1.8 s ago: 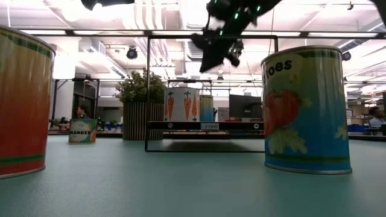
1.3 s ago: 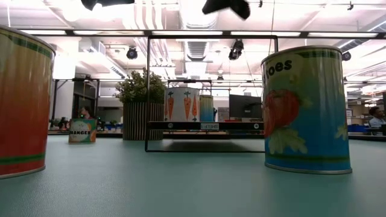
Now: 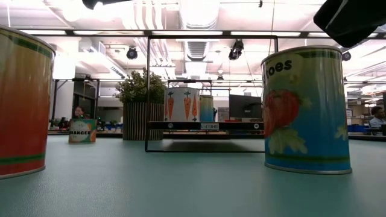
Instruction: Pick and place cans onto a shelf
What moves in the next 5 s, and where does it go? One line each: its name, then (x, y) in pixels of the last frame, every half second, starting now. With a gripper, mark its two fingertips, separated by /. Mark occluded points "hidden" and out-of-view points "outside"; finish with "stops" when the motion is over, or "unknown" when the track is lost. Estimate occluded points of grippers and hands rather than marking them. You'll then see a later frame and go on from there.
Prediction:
blue tomatoes can: (306, 110) (306, 110) (306, 110) (303, 84) (298, 51) (295, 25) hidden (203, 8) (219, 59) (226, 92) (227, 104)
robot's right gripper: (337, 26)/(337, 26) (330, 21)/(313, 39) (339, 29)/(300, 62) (331, 67)/(297, 85) (329, 78)/(302, 90) outside outside outside/(205, 1) (221, 53)/(219, 58) (231, 85)/(232, 86) (228, 95)/(231, 96)

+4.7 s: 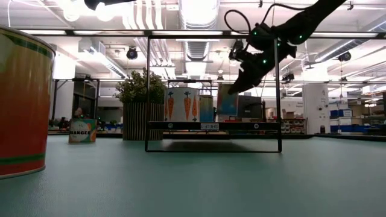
blue tomatoes can: (227, 99) (227, 107) (228, 109) (228, 109) (228, 109) (227, 109) stops
robot's right gripper: (229, 90)/(232, 91) (228, 97)/(231, 98) (227, 100)/(231, 100) (227, 99)/(231, 101) (227, 91)/(232, 94) (240, 85)/(245, 88) (243, 111)/(243, 111) (236, 103)/(236, 103) (240, 96)/(240, 96) (231, 50)/(231, 50) (238, 9)/(238, 9)

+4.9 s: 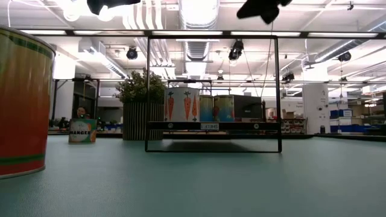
robot's left gripper: outside (142, 1)/outside outside (139, 7)/(141, 1) outside outside outside outside outside outside outside
robot's right gripper: (238, 17)/(238, 17) outside (226, 5)/(226, 6) (203, 38)/(203, 38) (204, 76)/(205, 76) (205, 97)/(205, 97) (204, 99)/(204, 99) (202, 94)/(202, 94) (197, 97)/(197, 97) (199, 83)/(199, 84) (222, 44)/(223, 44)

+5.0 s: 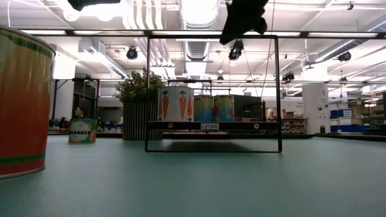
teal oranges can: (83, 131) (83, 131) (83, 131) (83, 131) (83, 131) (82, 131) (81, 131) (87, 105) (117, 59) (172, 21) (193, 38)
robot's left gripper: outside (113, 31)/(118, 24) (84, 88)/(93, 87) (77, 106)/(84, 106) (75, 112)/(93, 114) (76, 116)/(96, 120) (74, 127)/(94, 130) (79, 114)/(96, 117) (116, 49)/(130, 43) (181, 20)/(183, 11) (210, 30)/(214, 25)
robot's right gripper: (222, 44)/(223, 44) (227, 21)/(227, 21) (239, 10)/(239, 10) (239, 11)/(239, 11) (239, 11)/(239, 11) (240, 14)/(240, 14) (241, 15)/(240, 15) (241, 16)/(241, 16) (241, 17)/(241, 17) (241, 17)/(241, 17) (251, 16)/(251, 16)

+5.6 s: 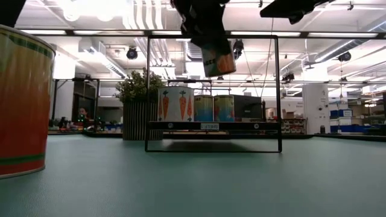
teal oranges can: (218, 58) (220, 68) (221, 60) (218, 74) (216, 87) (219, 96) (222, 106) stops
robot's left gripper: (220, 55)/(226, 51) (223, 70)/(229, 66) (217, 56)/(231, 44) (212, 76)/(229, 65) (211, 88)/(228, 79) (214, 92)/(231, 84) (214, 93)/(232, 84) (217, 47)/(227, 37) outside outside outside
robot's right gripper: (260, 13)/(260, 14) (260, 14)/(260, 14) (260, 14)/(260, 14) (260, 15)/(260, 16) (261, 16)/(260, 16) (261, 16)/(261, 16) (261, 16)/(261, 16) (261, 16)/(261, 16) (255, 25)/(255, 25) (246, 64)/(246, 64) (234, 93)/(234, 94)

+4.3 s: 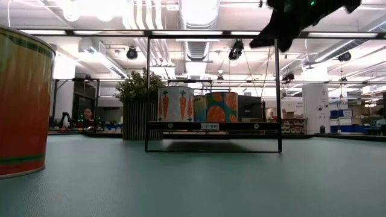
robot's right gripper: (250, 43)/(250, 43) (243, 90)/(243, 90) (228, 95)/(228, 95) (217, 100)/(217, 100) (219, 98)/(219, 98) (220, 96)/(220, 96) (220, 95)/(220, 95) (217, 63)/(217, 63) (263, 41)/(263, 41) outside outside

